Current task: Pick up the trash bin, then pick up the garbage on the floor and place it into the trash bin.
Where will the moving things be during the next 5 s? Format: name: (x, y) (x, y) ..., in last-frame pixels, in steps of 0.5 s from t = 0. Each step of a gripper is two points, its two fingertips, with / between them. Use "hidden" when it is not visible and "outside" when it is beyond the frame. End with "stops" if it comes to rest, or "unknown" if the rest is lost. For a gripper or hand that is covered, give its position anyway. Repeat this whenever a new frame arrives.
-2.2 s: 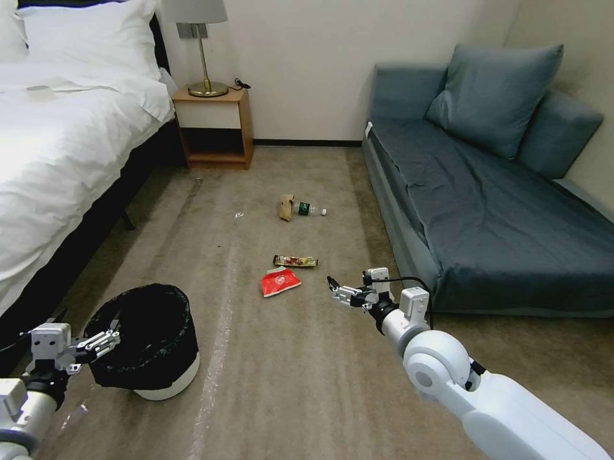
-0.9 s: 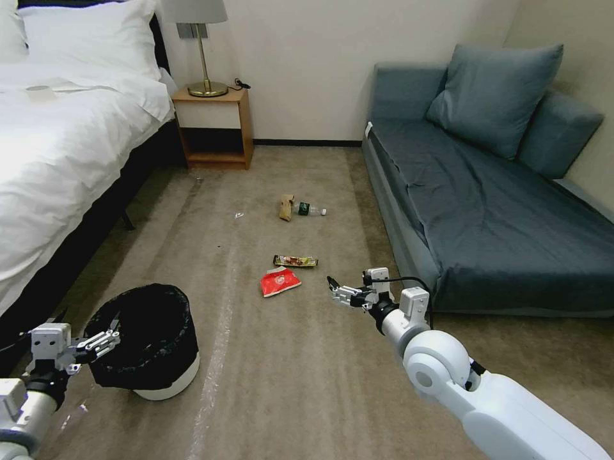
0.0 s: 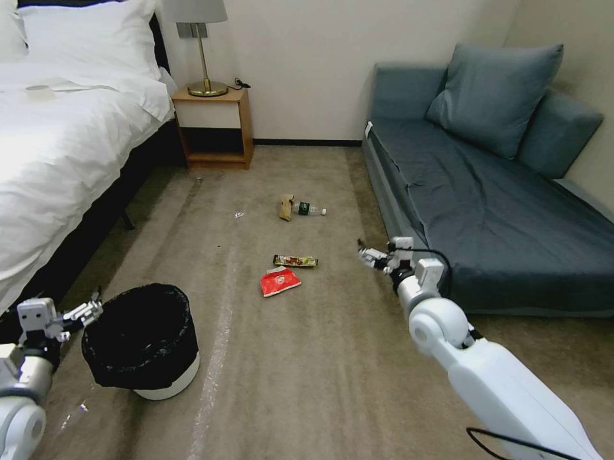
robot's left gripper: (46, 296)/(101, 291) (20, 264)/(72, 253) outside/(42, 217) outside/(45, 220) (36, 259)/(89, 254) (43, 268)/(97, 269) (51, 286)/(103, 287) (59, 324)/(106, 316) (93, 325)/(134, 317) (91, 331)/(132, 324) (101, 330)/(130, 326)
robot's right gripper: (393, 242)/(358, 242) (436, 216)/(401, 211) (452, 217)/(419, 210) (458, 227)/(424, 230) (471, 235)/(435, 242) (496, 214)/(457, 223) (493, 228)/(454, 237) (489, 234)/(450, 244) (485, 246)/(447, 255) (471, 247)/(435, 256) (469, 252)/(433, 261)

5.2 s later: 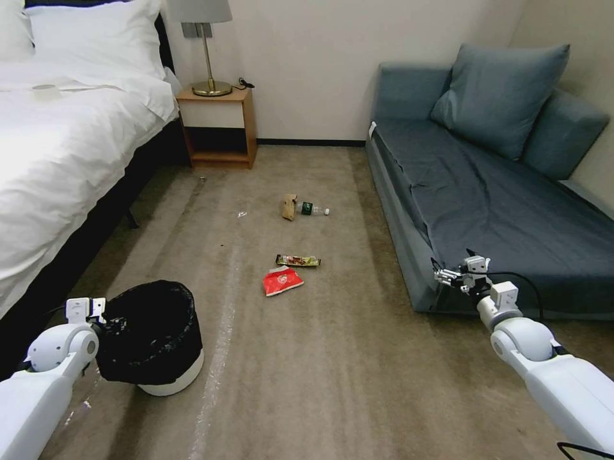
trash bin with black liner: (148, 336) (153, 319) (140, 310) (129, 299) (123, 289) (122, 289) stops
yellow snack wrapper: (298, 261) (296, 261) (296, 261) (296, 261) (296, 261) (295, 262) (295, 272) (295, 295) (295, 325) (295, 361) (295, 369)
flattened red paper cup: (283, 281) (280, 282) (280, 282) (280, 282) (280, 282) (280, 283) (278, 295) (276, 322) (274, 359) (271, 404) (271, 414)
robot's left gripper: (104, 326)/(124, 324) (108, 311)/(112, 311) (98, 292)/(101, 293) (89, 277)/(90, 277) (82, 265)/(83, 265) (80, 266)/(81, 266) stops
robot's right gripper: (468, 250)/(432, 259) (480, 246)/(442, 254) (491, 244)/(452, 249) (481, 255)/(444, 262) (480, 260)/(442, 269) (467, 273)/(432, 284) (464, 278)/(430, 290) (458, 278)/(425, 290) (451, 278)/(419, 290) (441, 279)/(410, 291) (430, 276)/(399, 288)

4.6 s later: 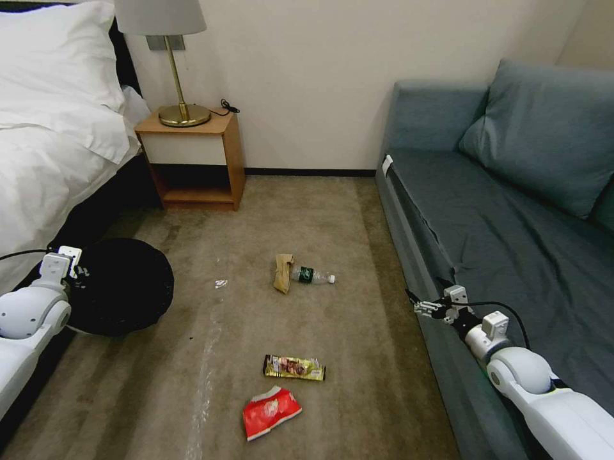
trash bin with black liner: (119, 287) (119, 287) (126, 288) (129, 294) (135, 294) (136, 303) (140, 305) (140, 304) (138, 302) (139, 300) (138, 296)
yellow snack wrapper: (295, 368) (296, 369) (296, 369) (296, 369) (296, 369) (296, 369) (296, 369) (294, 370) (289, 373) (284, 377) (283, 378)
robot's left gripper: (77, 265)/(77, 265) (76, 266)/(77, 266) (84, 266)/(85, 266) (93, 271)/(94, 272) (97, 266)/(98, 266) (102, 277)/(103, 277) (106, 278)/(106, 278) (107, 277)/(108, 278) (104, 271)/(104, 271) stops
robot's right gripper: (439, 279)/(408, 291) (428, 276)/(398, 288) (394, 287)/(369, 305) (359, 319)/(341, 344) (330, 346)/(314, 373) (309, 353)/(296, 381) (315, 354)/(302, 382) (322, 359)/(313, 384) (313, 368)/(309, 377) (309, 339)/(309, 339) (309, 310)/(309, 311)

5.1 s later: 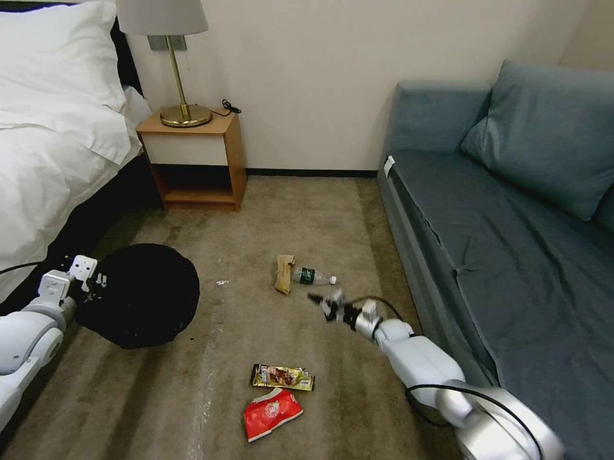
trash bin with black liner: (138, 295) (143, 290) (133, 281) (123, 272) (112, 265) (108, 267) (110, 277) (108, 284) (108, 287) stops
yellow snack wrapper: (283, 378) (283, 378) (283, 378) (283, 378) (283, 378) (283, 378) (282, 377) (281, 375) (282, 368) (283, 361) (290, 350)
robot's left gripper: (104, 267)/(105, 268) (108, 263)/(109, 263) (103, 260)/(104, 261) (83, 247)/(84, 247) (72, 241)/(72, 241) (62, 245)/(63, 245) (63, 254)/(64, 254) (64, 262)/(65, 262) (64, 267)/(64, 267) stops
robot's right gripper: (310, 296)/(310, 296) (332, 266)/(331, 266) (343, 304)/(332, 307) (330, 332)/(305, 344) (329, 360)/(304, 380) (326, 366)/(303, 388) (313, 371)/(291, 396) (308, 377)/(286, 402) (299, 382)/(286, 397) (293, 387)/(292, 387) (293, 375)/(292, 375)

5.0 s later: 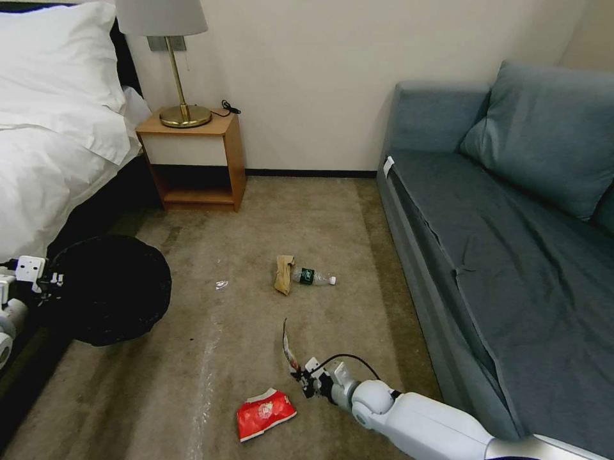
trash bin with black liner: (107, 290) (121, 288) (142, 287) (152, 283) (152, 282) (161, 282) (165, 292) (156, 304) (154, 309) (156, 314) (159, 319)
yellow snack wrapper: (290, 350) (296, 304) (255, 277) (167, 278) (151, 284) (170, 280) (178, 293) (174, 306) (175, 309) (177, 314) (179, 320)
robot's left gripper: (62, 267)/(63, 267) (77, 266)/(78, 266) (106, 264)/(107, 264) (114, 262)/(115, 262) (114, 263)/(114, 263) (117, 261)/(118, 261) (126, 273)/(127, 273) (113, 285)/(114, 285) (111, 290)/(112, 290) (116, 295)/(117, 295) (118, 301)/(119, 301)
robot's right gripper: (293, 375)/(292, 375) (297, 332)/(297, 332) (259, 306)/(259, 306) (176, 304)/(175, 304) (155, 322)/(155, 322) (176, 310)/(176, 311) (184, 284)/(173, 294) (207, 289)/(178, 315) (249, 344)/(222, 373) (256, 379)/(232, 413) (251, 391)/(227, 426)

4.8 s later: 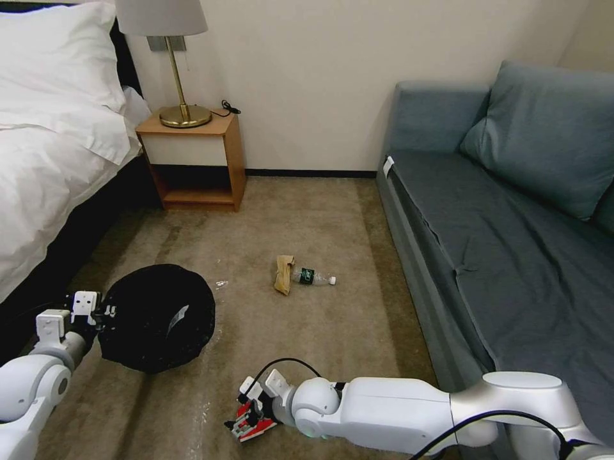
trash bin with black liner: (157, 318) (161, 321) (164, 323) (165, 326) (165, 327) (161, 328) (163, 326) (172, 321) (181, 316) stops
yellow snack wrapper: (178, 319) (181, 321) (183, 323) (185, 325) (185, 326) (181, 327) (182, 326) (191, 320) (197, 317) hidden hidden
flattened red paper cup: (265, 415) (265, 415) (265, 415) (265, 415) (264, 411) (254, 376) (262, 323) (217, 283) (188, 283) (185, 300) (186, 312)
robot's left gripper: (116, 299)/(117, 300) (123, 300)/(124, 300) (123, 304)/(124, 304) (126, 307)/(127, 307) (125, 308)/(126, 308) (122, 308)/(123, 308) (125, 308)/(126, 308) (132, 301)/(132, 301) (146, 295)/(146, 295) (144, 298)/(144, 299) (141, 301)/(142, 301)
robot's right gripper: (251, 390)/(227, 425) (252, 397)/(230, 432) (266, 388)/(245, 420) (278, 391)/(261, 416) (272, 399)/(266, 408) (259, 376)/(258, 377) (263, 328)/(263, 328) (262, 275)/(261, 275) (187, 276)/(186, 276) (203, 289)/(194, 297) (212, 275)/(186, 296)

